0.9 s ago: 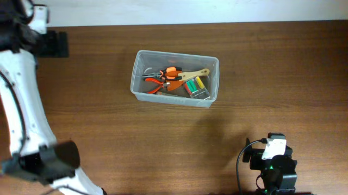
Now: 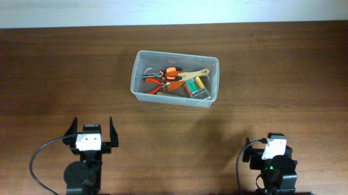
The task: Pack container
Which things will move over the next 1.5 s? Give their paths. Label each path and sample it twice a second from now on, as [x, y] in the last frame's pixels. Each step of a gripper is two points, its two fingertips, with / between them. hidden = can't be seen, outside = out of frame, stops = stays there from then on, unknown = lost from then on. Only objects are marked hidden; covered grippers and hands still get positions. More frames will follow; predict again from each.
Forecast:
robot's left gripper: [76, 118]/[109, 117] [86, 122]/[117, 123] stops

